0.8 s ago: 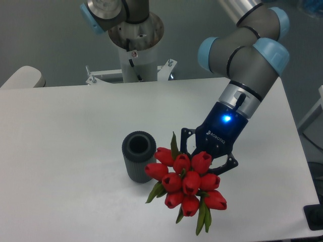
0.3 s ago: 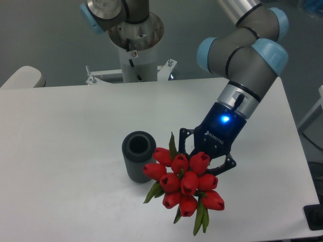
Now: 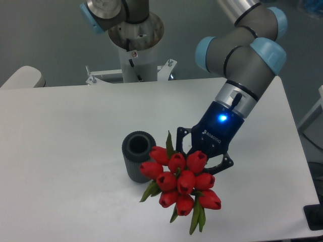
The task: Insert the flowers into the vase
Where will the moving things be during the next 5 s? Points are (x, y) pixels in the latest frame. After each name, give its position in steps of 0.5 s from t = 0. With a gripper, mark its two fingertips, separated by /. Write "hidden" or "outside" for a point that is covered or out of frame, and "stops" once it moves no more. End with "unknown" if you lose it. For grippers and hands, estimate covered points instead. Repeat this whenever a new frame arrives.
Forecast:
red tulip bouquet: (181, 180) (173, 174) (168, 157) (160, 126) (143, 103) (128, 96) (119, 95) (120, 104) (124, 114) (128, 120) (131, 125)
gripper: (187, 186)/(176, 178) (169, 184)/(158, 176) (170, 172)/(159, 162) (155, 149)/(145, 138) (140, 126)/(131, 116) (131, 123)/(122, 114) (122, 120)/(114, 111) (124, 128)/(117, 120) (129, 138)/(122, 130) (131, 140)/(124, 132) (134, 143)/(126, 135)

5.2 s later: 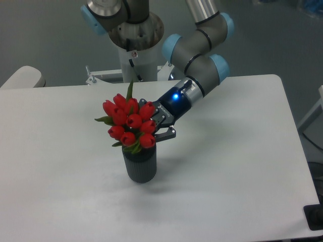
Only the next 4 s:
red tulip bouquet: (132, 127) (135, 133) (132, 139) (127, 137) stops
gripper: (135, 144)/(127, 135) (144, 148)/(130, 133) (150, 149)/(133, 132) (160, 149)/(140, 130) (197, 142)/(171, 125) (246, 153)/(216, 139) (291, 166)/(257, 152) (283, 184)/(252, 166) (278, 189)/(248, 170)

